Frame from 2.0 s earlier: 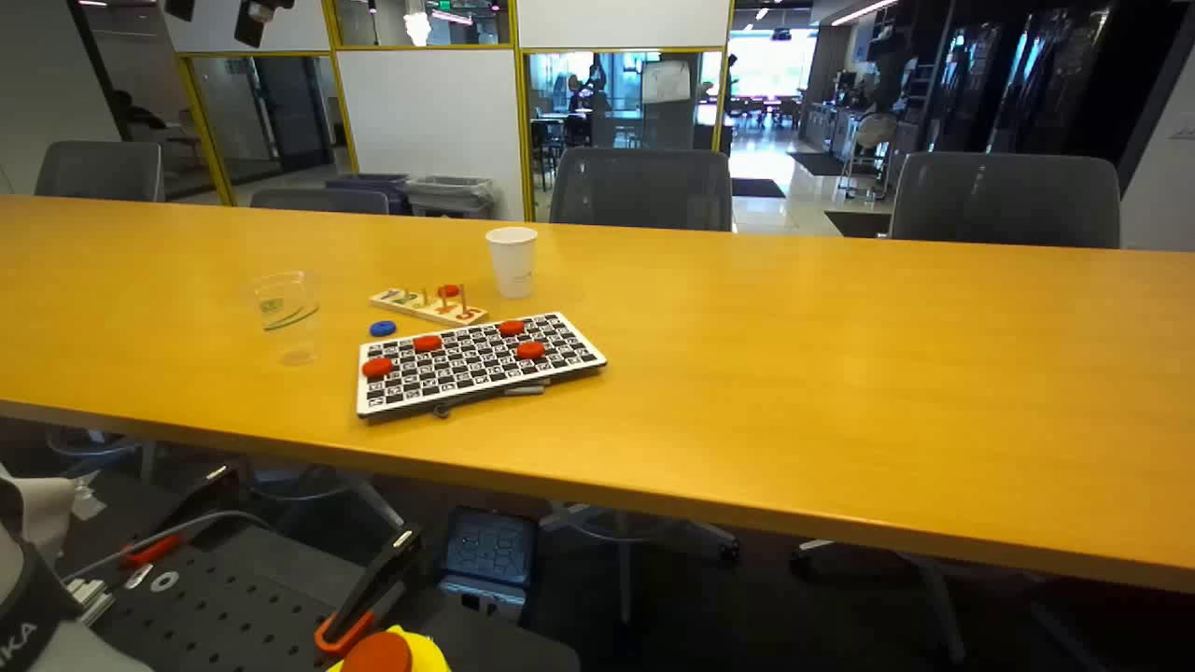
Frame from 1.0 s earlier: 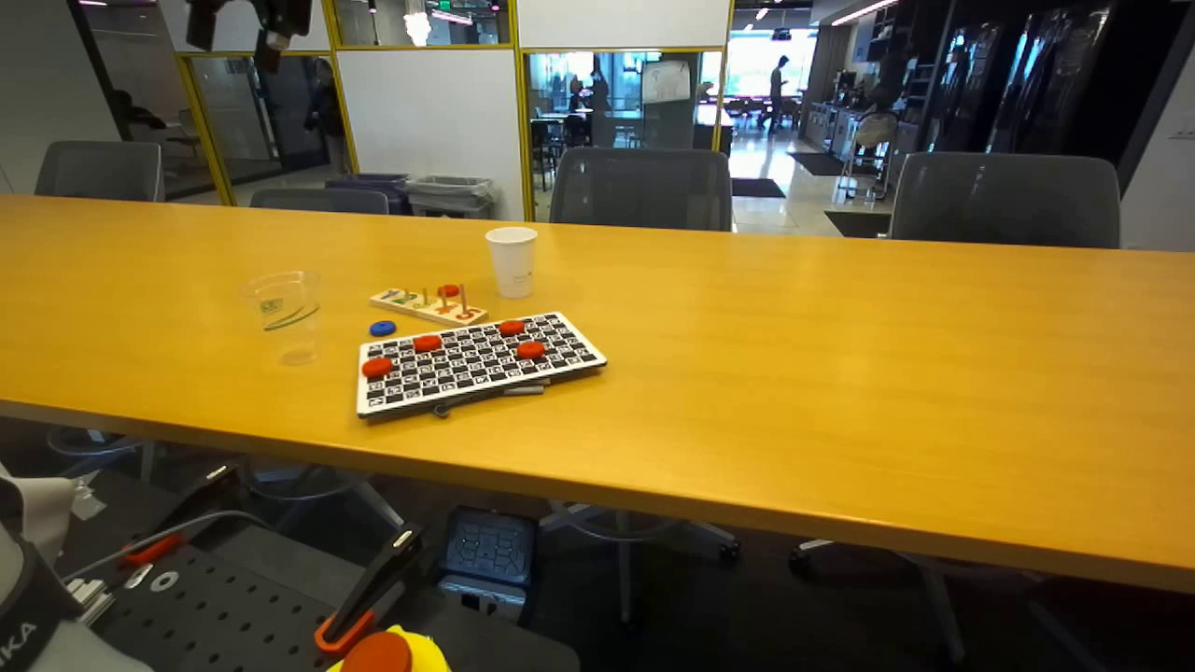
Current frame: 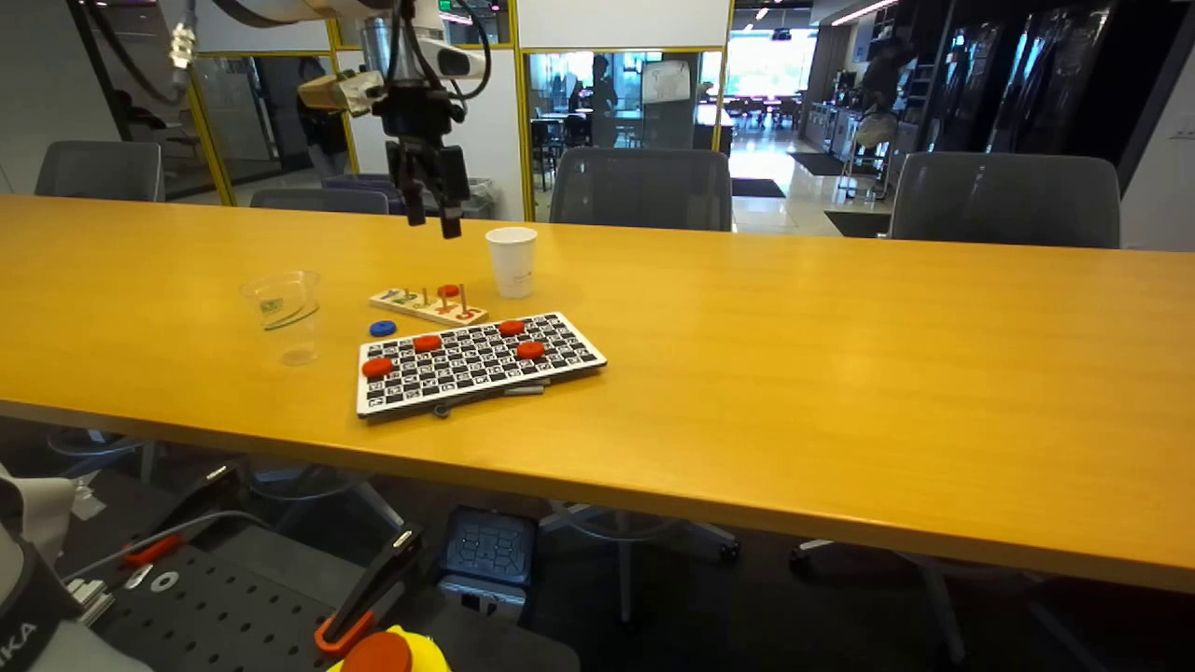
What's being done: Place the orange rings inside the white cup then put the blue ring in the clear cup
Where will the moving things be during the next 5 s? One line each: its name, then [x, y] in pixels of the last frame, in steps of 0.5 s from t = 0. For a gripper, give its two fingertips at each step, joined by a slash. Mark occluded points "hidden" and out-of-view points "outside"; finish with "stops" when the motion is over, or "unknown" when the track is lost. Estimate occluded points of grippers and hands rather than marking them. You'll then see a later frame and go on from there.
orange ring: [530, 349] [530, 349] [530, 349] [530, 349] [530, 349] [530, 349] [530, 349] [531, 347] [536, 310] [513, 243] [503, 218]
gripper: [454, 237]/[420, 227] [511, 298]/[483, 284] [533, 332]/[506, 315] [541, 347]/[517, 328] [545, 352]/[522, 331] [545, 354]/[523, 333] [541, 360]/[526, 345] [538, 356]/[529, 346] [545, 317]/[535, 309] [526, 238]/[514, 232] [508, 216]/[496, 211]

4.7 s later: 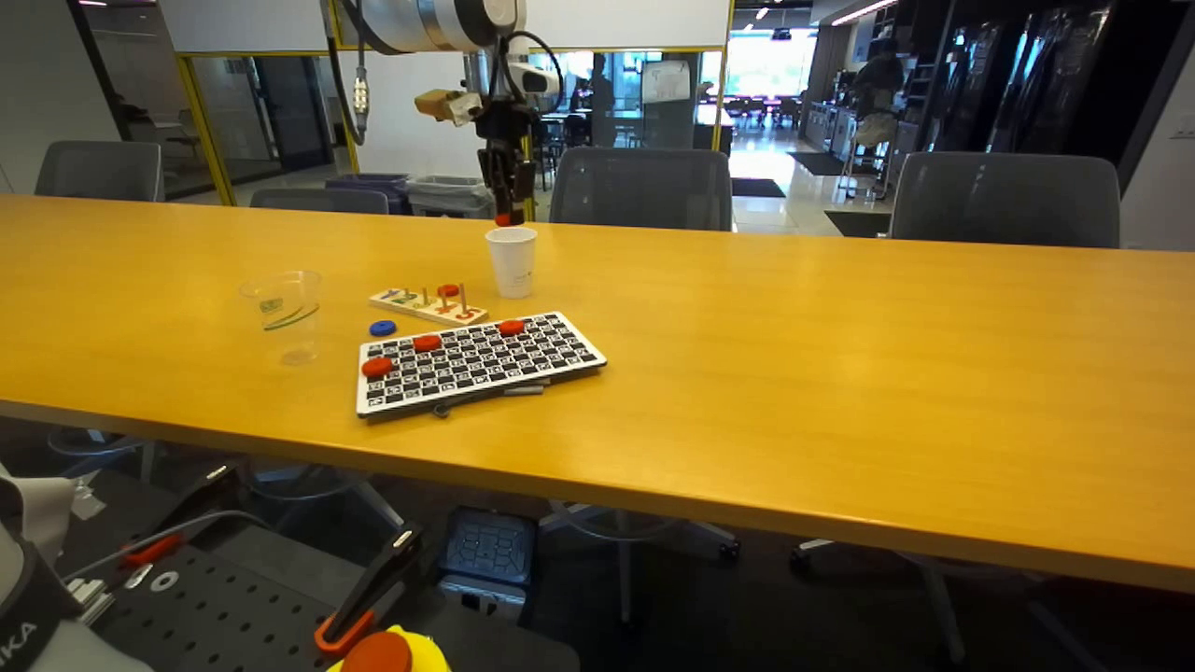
gripper: [517, 224]/[506, 219] [509, 218]/[497, 213] [518, 226]/[506, 221] [527, 223]/[501, 214] [495, 199]/[465, 190] [427, 212]/[396, 201] [430, 250]/[401, 237] [450, 277]/[422, 263] [461, 285]/[434, 272] [467, 291]/[441, 278] [468, 294]/[442, 281]

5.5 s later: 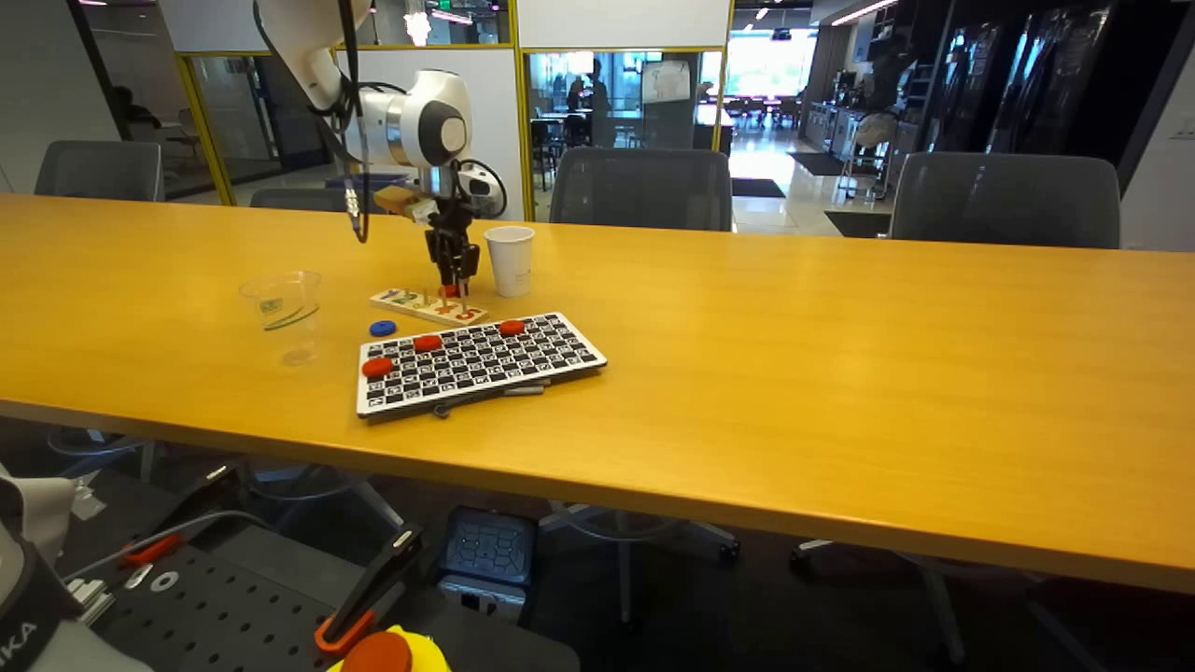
orange ring: [450, 291] [452, 271] [454, 217] [489, 191] [506, 207] [508, 220] hidden hidden hidden hidden hidden
gripper: [463, 295]/[448, 288] [459, 286]/[448, 280] [467, 219]/[455, 213] [503, 189]/[492, 185] [521, 212]/[509, 208] [518, 224]/[507, 220] [521, 226]/[501, 218] [520, 213]/[495, 202] [512, 258]/[491, 243] [509, 307]/[492, 290] [506, 334]/[492, 313]

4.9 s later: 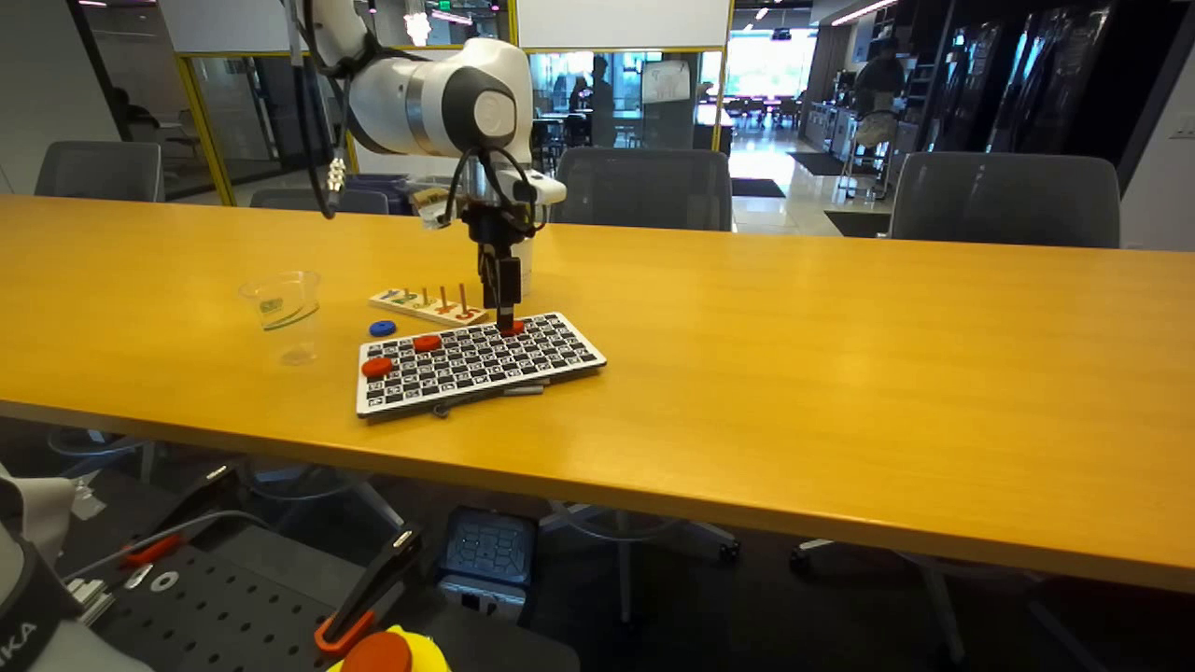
orange ring: [512, 329] [512, 329] [512, 329] [512, 325] [519, 302] [514, 234] [502, 224] [504, 228] hidden hidden hidden
gripper: [505, 329]/[491, 309] [514, 338]/[500, 318] [520, 339]/[507, 319] [521, 331]/[514, 322] [527, 308]/[520, 298] [527, 237]/[518, 230] [510, 225]/[499, 218] [515, 232]/[505, 226] [523, 228]/[504, 218] [514, 224]/[492, 212] [486, 270]/[464, 256]

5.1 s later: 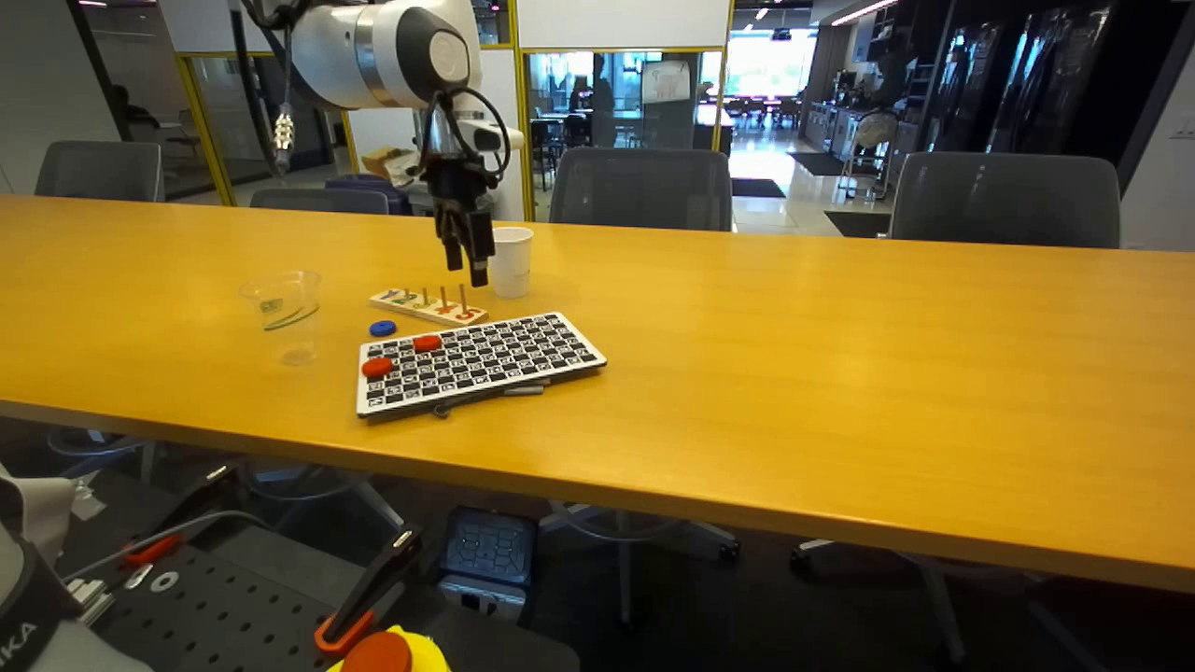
orange ring: [428, 343] [428, 343] [428, 343] [428, 343] [428, 343] [428, 343] [429, 343] [431, 342] [450, 323] [478, 277] [497, 226]
gripper: [480, 285]/[457, 270] [467, 325]/[437, 311] [453, 339]/[419, 323] [443, 346]/[407, 328] [443, 349]/[405, 331] [443, 351]/[405, 333] [447, 350]/[410, 332] [446, 350]/[427, 340] [456, 338]/[440, 331] [502, 268]/[486, 263] [511, 228]/[495, 223]

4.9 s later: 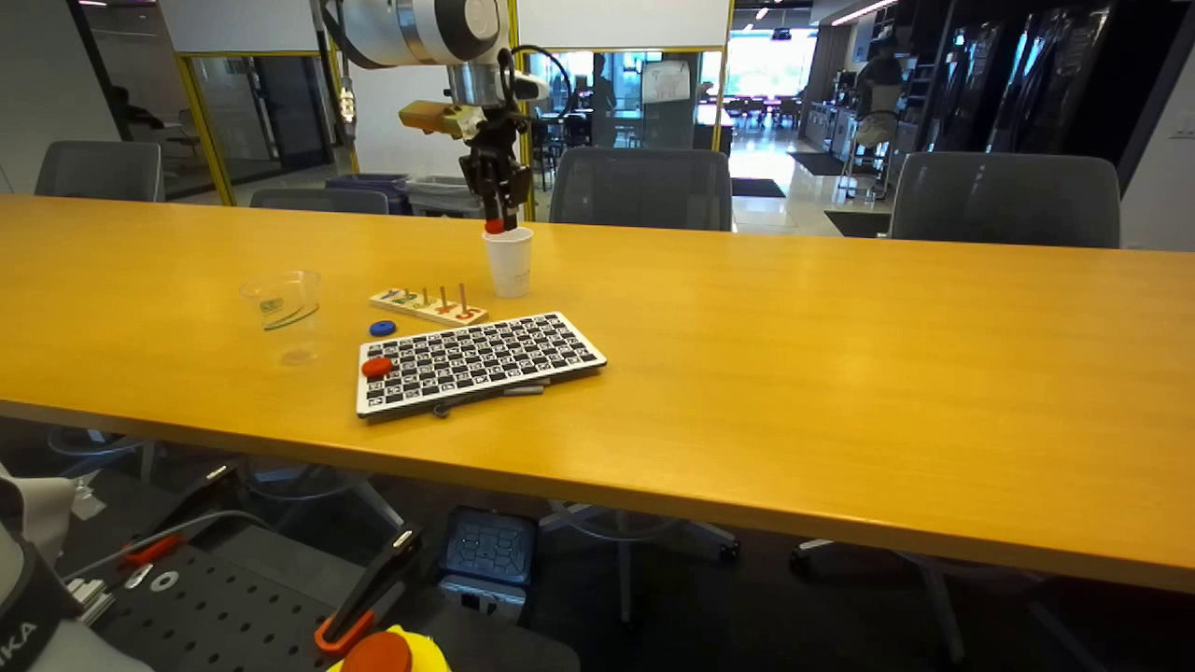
gripper: [511, 229]/[495, 224] [515, 228]/[499, 223] [525, 230]/[502, 224] [527, 227]/[493, 219] [485, 248]/[449, 239] [436, 291]/[398, 280] [420, 314]/[379, 302] [406, 323]/[363, 312] [399, 332]/[356, 321] stops

